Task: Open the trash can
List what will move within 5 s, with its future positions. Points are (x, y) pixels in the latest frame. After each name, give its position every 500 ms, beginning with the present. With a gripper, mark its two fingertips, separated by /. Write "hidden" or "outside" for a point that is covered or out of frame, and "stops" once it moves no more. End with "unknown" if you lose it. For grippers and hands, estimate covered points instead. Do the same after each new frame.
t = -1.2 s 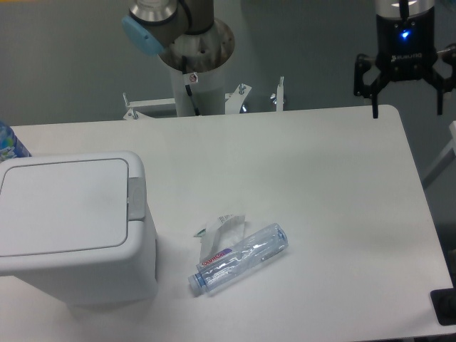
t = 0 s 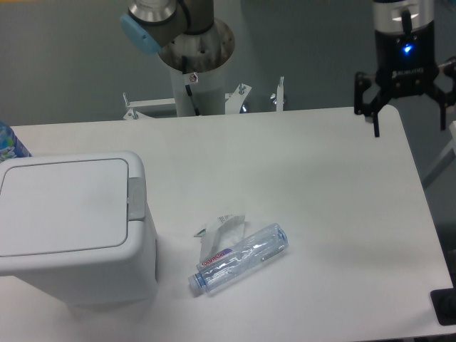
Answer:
gripper: (442, 125)/(380, 133) (396, 163)/(335, 170) (314, 193)/(257, 198) (260, 201)/(205, 206) (228, 204)/(173, 207) (212, 197)/(158, 198) (206, 201)/(152, 202) (202, 201)/(147, 202) (197, 202)/(143, 203) (192, 203)/(138, 203) (191, 203)/(137, 203)

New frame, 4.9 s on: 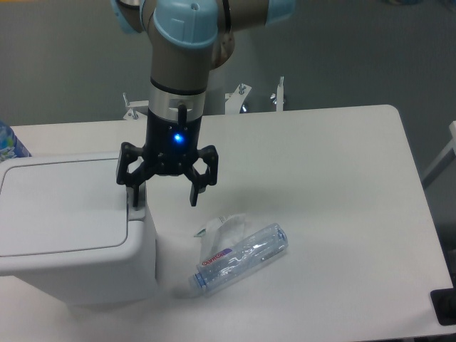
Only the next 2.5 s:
white trash can lid: (63, 207) (40, 201) (17, 196) (7, 195) (7, 197) (7, 199)
gripper: (191, 203)/(137, 203) (191, 203)/(137, 203) (191, 205)/(138, 205) (192, 205)/(137, 204) (277, 180)/(217, 190) (375, 145)/(319, 163)

